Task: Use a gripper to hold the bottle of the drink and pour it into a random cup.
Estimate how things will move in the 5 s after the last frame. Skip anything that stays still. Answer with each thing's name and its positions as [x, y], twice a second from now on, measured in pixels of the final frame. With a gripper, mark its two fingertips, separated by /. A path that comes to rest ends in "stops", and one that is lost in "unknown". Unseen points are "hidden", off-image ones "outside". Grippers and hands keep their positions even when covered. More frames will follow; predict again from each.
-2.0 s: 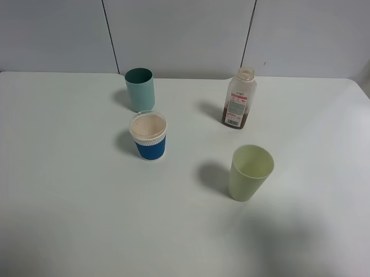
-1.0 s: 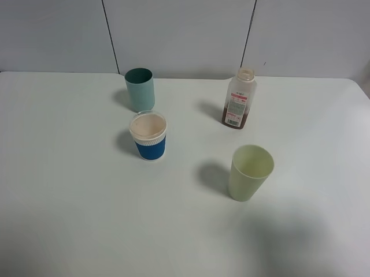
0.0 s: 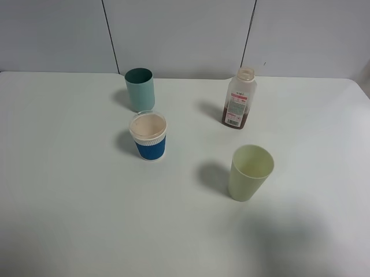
black robot gripper: outside outside outside outside outside outside outside outside outside [312, 132]/[314, 124] [291, 122]/[292, 116]

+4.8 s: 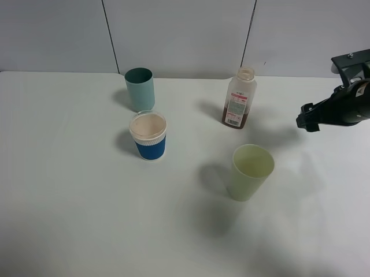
clear plastic drink bottle: [239, 99] [239, 99] [239, 99] [239, 99] [239, 99] [239, 99] [239, 99] [239, 99] [238, 99] [243, 91] [246, 69]
black robot gripper: [297, 123]/[299, 118] [277, 118]/[278, 113] [258, 116]/[259, 112] [244, 125]/[246, 120] [240, 121]/[243, 115] [236, 118]/[241, 111] [231, 115]/[238, 106] [228, 112]/[236, 102] [229, 109]/[235, 99] [233, 100]/[239, 91] [236, 79]/[242, 69]

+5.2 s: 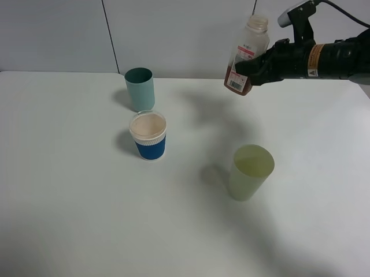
clear plastic drink bottle: [247, 57] [236, 43] [225, 30] [220, 28] [219, 29] [196, 42] [191, 50] [187, 51] [189, 56] [171, 57] [159, 53]
black robot gripper: [235, 68]/[242, 58] [221, 55]/[230, 46] [207, 43]/[218, 35] [199, 42]/[213, 30] [193, 44]/[210, 28] [175, 63]/[195, 38] [171, 74]/[192, 46] [167, 77]/[187, 48] [173, 83]/[188, 52] [167, 88]/[170, 50] [163, 84]/[161, 46]

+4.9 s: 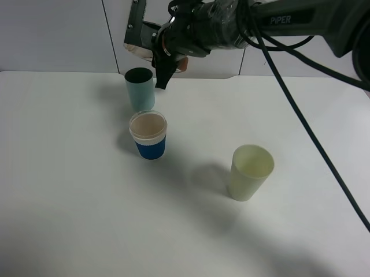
clear plastic drink bottle: [159, 57] [160, 47] [163, 59] [163, 63] [161, 74] [165, 74] [166, 75] [165, 76] [163, 78] [160, 81] [159, 82]
black robot gripper: [160, 87]/[160, 49] [170, 77]/[162, 41] [168, 74]/[160, 49] [168, 75]/[157, 54] [168, 84]/[154, 64] [173, 84]/[158, 65] [174, 84]/[158, 65] [175, 84]/[157, 66] [173, 86]/[154, 69] [170, 87]/[150, 72] [171, 87]/[148, 74]

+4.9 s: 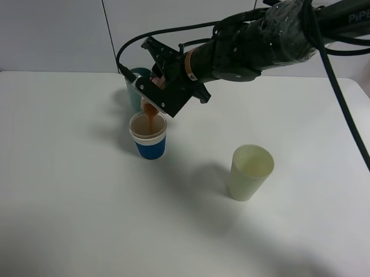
clear plastic drink bottle: [160, 83] [159, 82] [159, 83] [158, 76] [157, 73] [157, 74] [157, 74] [155, 73] [152, 73] [150, 74] [146, 74]
black robot gripper: [171, 87]/[149, 74] [171, 87]/[148, 73] [171, 87]/[148, 74] [169, 81]/[147, 67] [169, 78]/[146, 64] [169, 78]/[146, 66] [169, 78]/[145, 66] [168, 77]/[144, 66] [165, 76]/[140, 66] [163, 76]/[137, 67] [160, 75]/[133, 68]

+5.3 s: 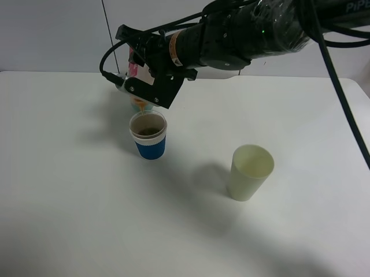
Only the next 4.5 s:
clear plastic drink bottle: [142, 73] [146, 74] [136, 70] [140, 71] [141, 72] [139, 69] [134, 62] [141, 49] [177, 35] [211, 57]
black robot gripper: [156, 74]/[128, 68] [159, 74]/[132, 68] [150, 71]/[122, 64] [154, 70]/[125, 66] [156, 69]/[126, 68] [153, 69]/[126, 64] [144, 70]/[128, 52] [139, 64]/[142, 42] [156, 54]/[178, 38] [193, 78]/[209, 64]

